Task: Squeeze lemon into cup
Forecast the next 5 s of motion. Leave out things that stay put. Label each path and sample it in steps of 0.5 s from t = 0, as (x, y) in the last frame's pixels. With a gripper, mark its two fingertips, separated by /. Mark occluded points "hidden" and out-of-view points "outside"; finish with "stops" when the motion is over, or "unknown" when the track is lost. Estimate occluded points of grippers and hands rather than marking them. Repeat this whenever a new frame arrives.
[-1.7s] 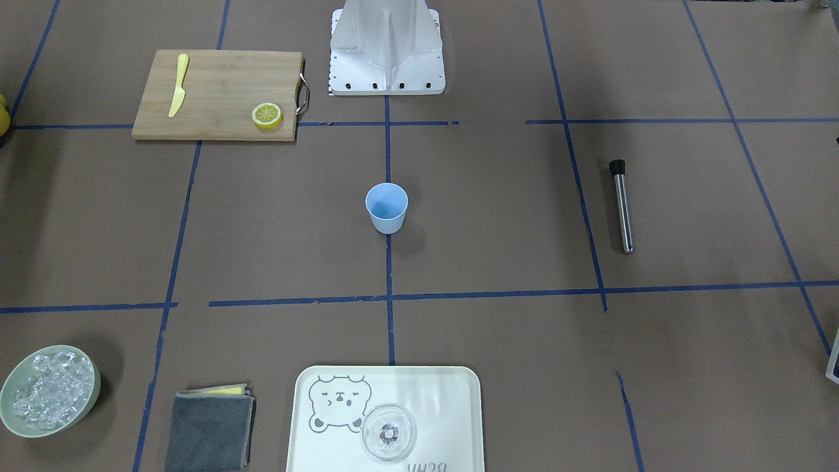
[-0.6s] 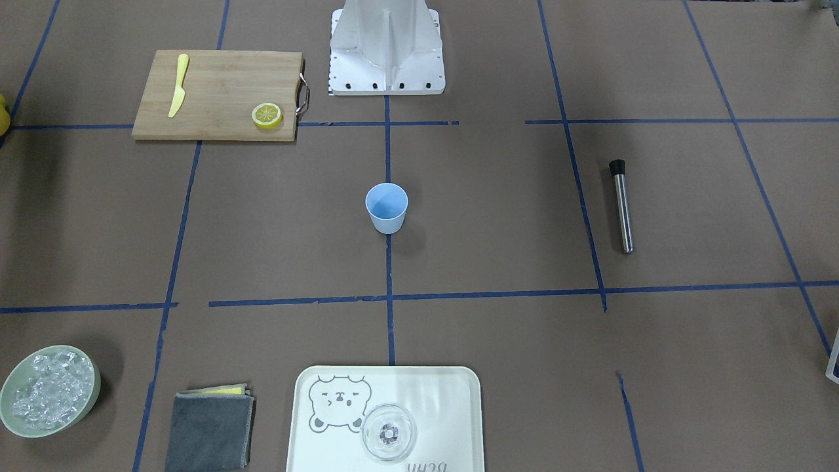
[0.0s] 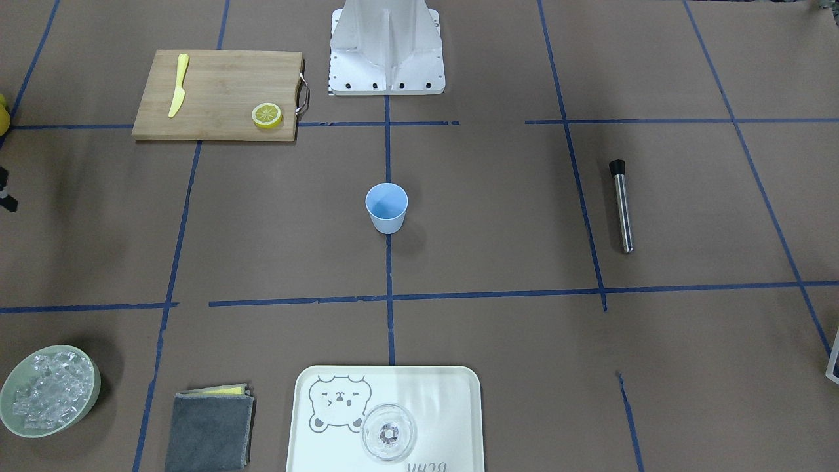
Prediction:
robot's right gripper: (11, 209)/outside (152, 161)/(101, 177) (254, 127)/(208, 135) (285, 109)/(244, 112) (284, 114)/(243, 116) (283, 114)/(241, 117) (285, 113)/(244, 116) (284, 115)/(243, 118) (287, 117)/(248, 119) stops

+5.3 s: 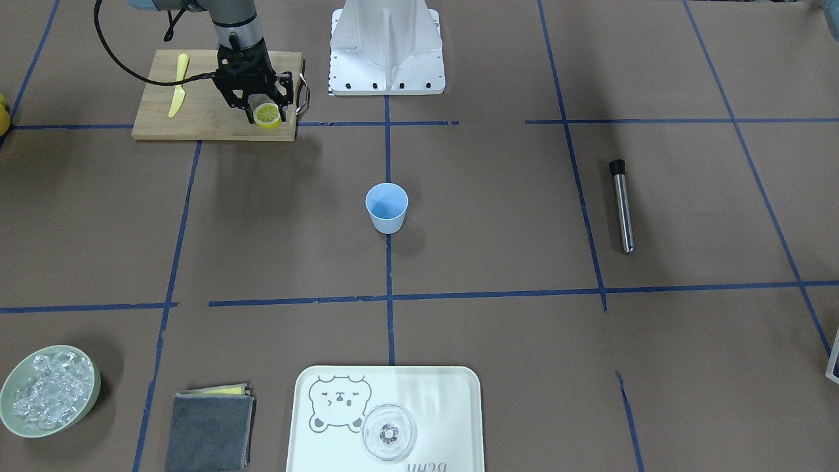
lemon slice: (266, 114) (266, 115) (266, 116) (266, 116) (273, 111) (294, 102) (318, 112) (344, 137) (370, 168) (394, 198) (390, 197)
robot's right gripper: (282, 120)/(253, 122) (281, 121)/(254, 123) (279, 121)/(254, 122) (279, 117)/(255, 119) (276, 113)/(251, 114) (298, 106)/(272, 106) (333, 109)/(305, 109) (361, 146)/(332, 145) (397, 188)/(368, 187) (409, 203)/(380, 202) (403, 198)/(372, 197)

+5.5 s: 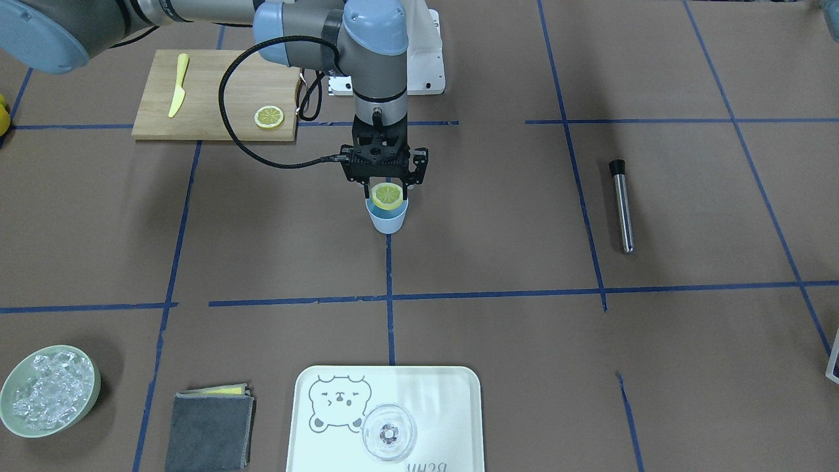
lemon slice: (387, 195) (387, 211) stops
robot's left gripper: outside outside outside/(824, 157) (802, 194)/(758, 184) (741, 207)/(706, 202) (680, 211)/(647, 209) (633, 214)/(600, 211) (635, 224)/(600, 218) (650, 239)/(614, 233) (646, 247)/(611, 242) (648, 247)/(614, 242)
robot's right gripper: (402, 197)/(370, 196) (405, 196)/(367, 194) (363, 196)/(314, 200) (220, 225)/(164, 240) (5, 217)/outside outside outside stops

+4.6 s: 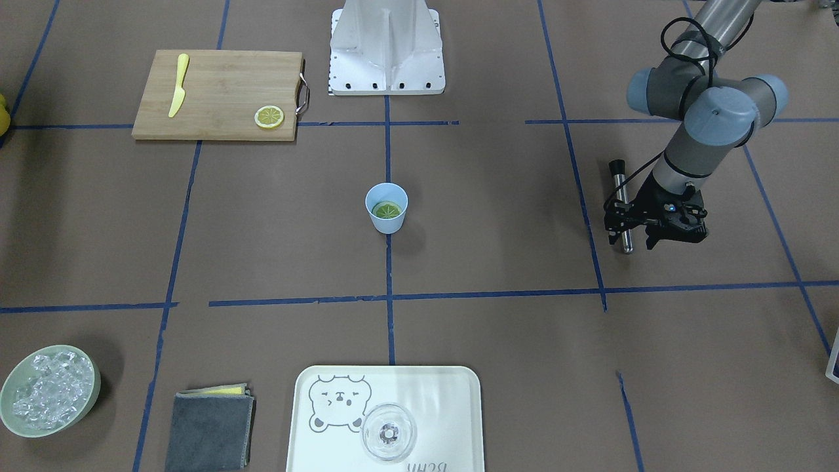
steel muddler with black tip: (623, 206) (623, 206) (623, 206) (623, 206) (623, 206) (623, 206) (623, 206) (624, 204) (608, 194) (584, 181) (520, 151)
robot's left gripper: (647, 247)/(612, 242) (648, 247)/(615, 242) (647, 246)/(618, 242) (647, 245)/(618, 241) (643, 245)/(619, 242) (638, 244)/(618, 242) (635, 243)/(616, 241) (632, 242)/(619, 240) (620, 234)/(606, 230) (572, 213)/(557, 204) (522, 176)/(508, 161)

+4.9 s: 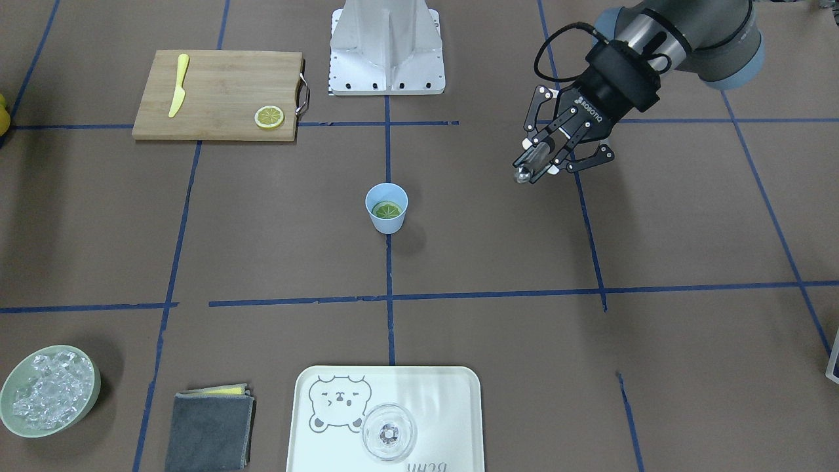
steel muddler with black tip: (540, 153) (441, 141) (377, 139) (387, 158) (388, 167) (389, 177) (390, 184) (391, 188) (389, 183) (383, 168) (403, 165)
robot's left gripper: (530, 184)/(516, 170) (437, 148)/(427, 131) (373, 127)/(364, 110) (392, 153)/(380, 137) (388, 169)/(378, 155) (385, 168)/(375, 155) (391, 185)/(380, 173) (392, 192)/(381, 180) (386, 180)/(376, 167) (382, 157)/(371, 143) (388, 156)/(377, 142)

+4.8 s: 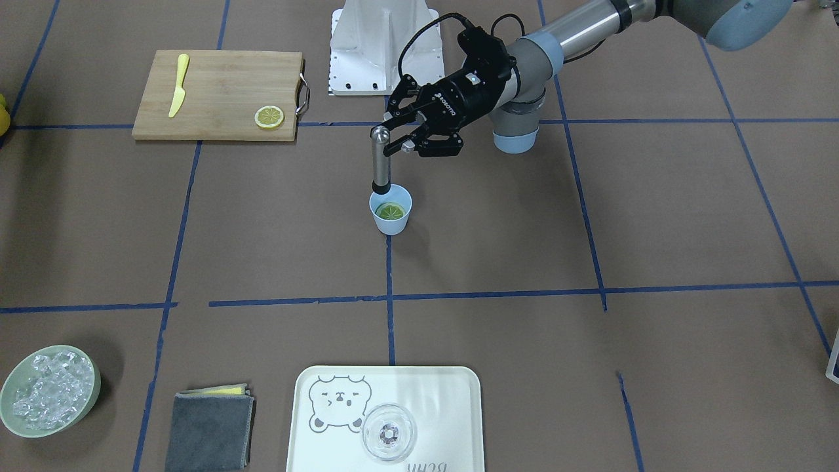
steel muddler with black tip: (380, 160) (427, 170) (474, 181) (519, 189) (559, 192) (594, 196) (613, 204) (631, 211) (646, 218) (641, 220) (639, 220)
robot's left gripper: (384, 153)/(373, 139) (401, 175)/(389, 159) (433, 216)/(420, 203) (512, 220)/(497, 211) (570, 227)/(555, 223) (602, 232)/(588, 230) (624, 238)/(609, 236) (658, 250)/(643, 251) (664, 255)/(649, 256) (658, 256)/(643, 257) (650, 254)/(636, 255)

